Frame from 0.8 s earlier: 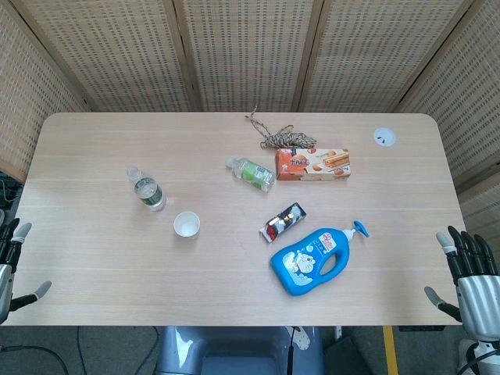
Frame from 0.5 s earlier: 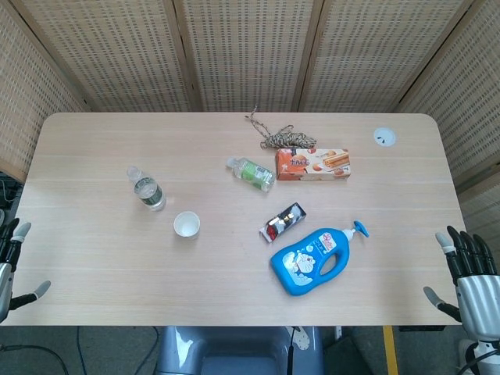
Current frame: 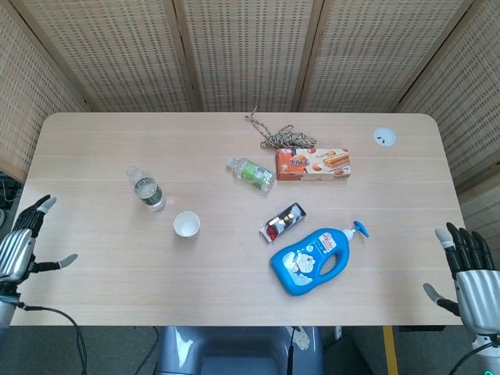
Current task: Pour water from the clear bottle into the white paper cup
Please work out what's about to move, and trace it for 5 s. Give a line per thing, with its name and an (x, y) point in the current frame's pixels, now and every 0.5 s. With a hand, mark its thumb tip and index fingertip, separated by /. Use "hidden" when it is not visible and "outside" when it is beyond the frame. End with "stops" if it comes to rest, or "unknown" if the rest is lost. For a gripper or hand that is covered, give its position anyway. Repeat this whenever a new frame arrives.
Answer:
clear bottle with dark green label: (148, 190) (148, 190) (148, 190) (148, 190) (149, 189) (145, 185) (135, 182) (117, 193) (133, 208) (139, 207) (139, 205)
left robot hand: (77, 255)/(55, 198) (116, 218)/(95, 173) (141, 208)/(121, 166) (158, 202)/(140, 161) (163, 196)/(146, 158) (160, 191)/(149, 162) (149, 190)/(146, 170) (126, 203)/(127, 180) (136, 219)/(142, 197) (146, 221)/(153, 199) (148, 219)/(156, 198)
right robot hand: (425, 285)/(437, 230) (425, 280)/(437, 225) (427, 277)/(439, 222) (429, 275)/(443, 220) (430, 274)/(445, 218) (430, 274)/(444, 219) (429, 275)/(443, 220) (429, 277)/(444, 222) (434, 278)/(450, 223) (436, 278)/(454, 221) (437, 277)/(456, 221)

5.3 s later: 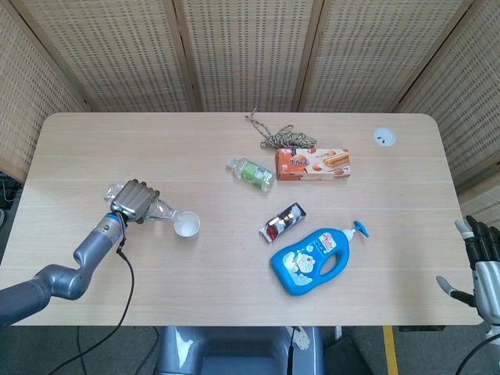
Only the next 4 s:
clear bottle with dark green label: (139, 204) (137, 202) (139, 203) (142, 203) (150, 195) (143, 182) (151, 189) (159, 198) (160, 202)
left robot hand: (148, 218)/(158, 198) (148, 217)/(157, 197) (149, 217)/(159, 198) (152, 216)/(159, 195) (158, 205)/(159, 182) (157, 190)/(152, 168) (164, 196)/(164, 180) (172, 202)/(170, 181) (175, 210)/(159, 166)

